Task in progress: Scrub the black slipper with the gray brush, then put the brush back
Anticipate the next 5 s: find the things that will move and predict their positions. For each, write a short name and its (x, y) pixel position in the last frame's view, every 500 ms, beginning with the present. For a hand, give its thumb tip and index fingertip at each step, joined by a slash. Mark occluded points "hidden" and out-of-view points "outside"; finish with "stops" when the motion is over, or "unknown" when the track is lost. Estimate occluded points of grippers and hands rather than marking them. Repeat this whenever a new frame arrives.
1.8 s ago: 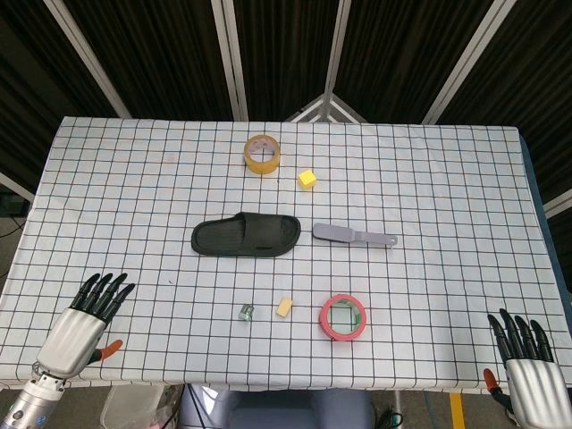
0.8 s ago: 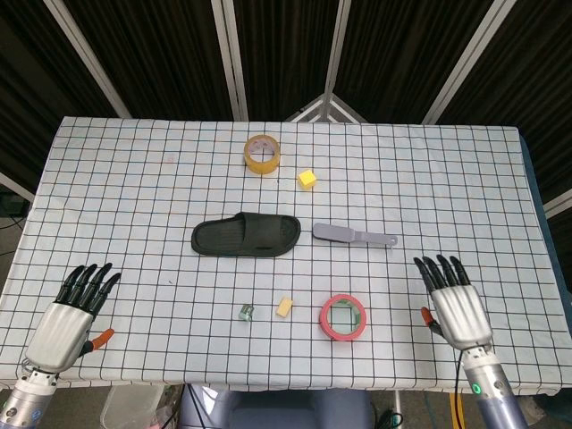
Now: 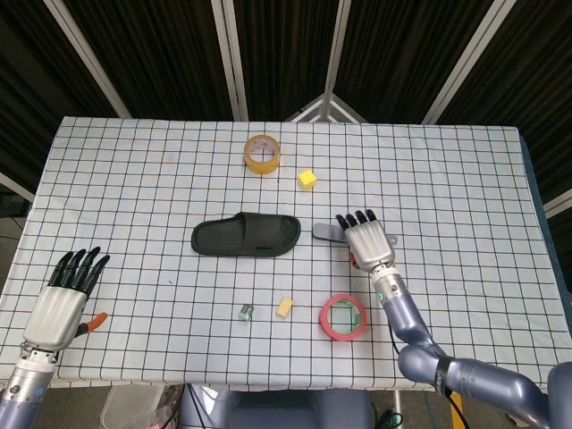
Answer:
gray brush: (353, 236) (353, 236) (353, 236) (353, 236) (354, 236) (355, 236) (340, 234) (303, 235) (273, 235) (266, 231) (284, 227)
left robot hand: (106, 314)/(109, 256) (103, 308)/(103, 249) (102, 309)/(102, 250) (101, 309)/(102, 250) (100, 309)/(101, 250) (103, 309)/(105, 251) (129, 303)/(137, 250) (169, 287)/(183, 240) (188, 276)/(200, 231) (194, 275)/(205, 232) (190, 275)/(199, 232)
right robot hand: (351, 255)/(337, 215) (333, 248)/(318, 210) (333, 247)/(320, 213) (333, 246)/(321, 215) (334, 245)/(322, 217) (333, 244)/(323, 217) (317, 243)/(309, 217) (280, 245)/(274, 220) (250, 246)/(242, 219) (243, 241)/(232, 214) (261, 235)/(252, 208)

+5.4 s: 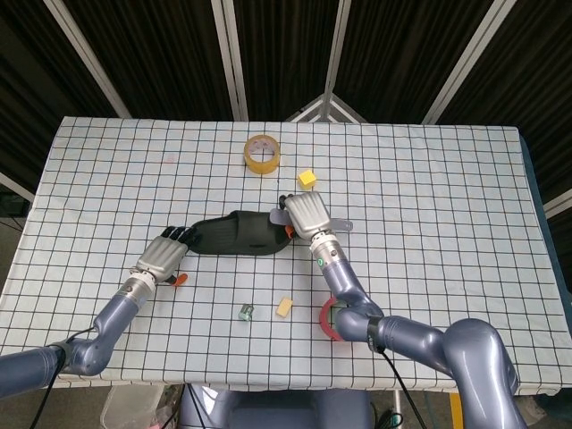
gray brush: (310, 221) (288, 233) (283, 235) (299, 230) (307, 224) (342, 231) (372, 244) (393, 254) (391, 247) stops
left robot hand: (187, 275)/(197, 232) (191, 276)/(202, 233) (192, 276)/(203, 234) (191, 277)/(201, 233) (198, 282)/(209, 233) (180, 288)/(186, 228) (156, 294)/(156, 233) (137, 301)/(134, 240) (132, 304)/(128, 242) (115, 317)/(101, 254) (94, 326)/(71, 265)
right robot hand: (288, 227)/(282, 199) (265, 242)/(262, 214) (260, 243)/(255, 217) (279, 237)/(272, 211) (286, 232)/(278, 206) (320, 241)/(311, 213) (348, 252)/(340, 225) (367, 261)/(358, 231) (364, 260)/(349, 221) (385, 275)/(372, 234) (497, 330)/(502, 282)

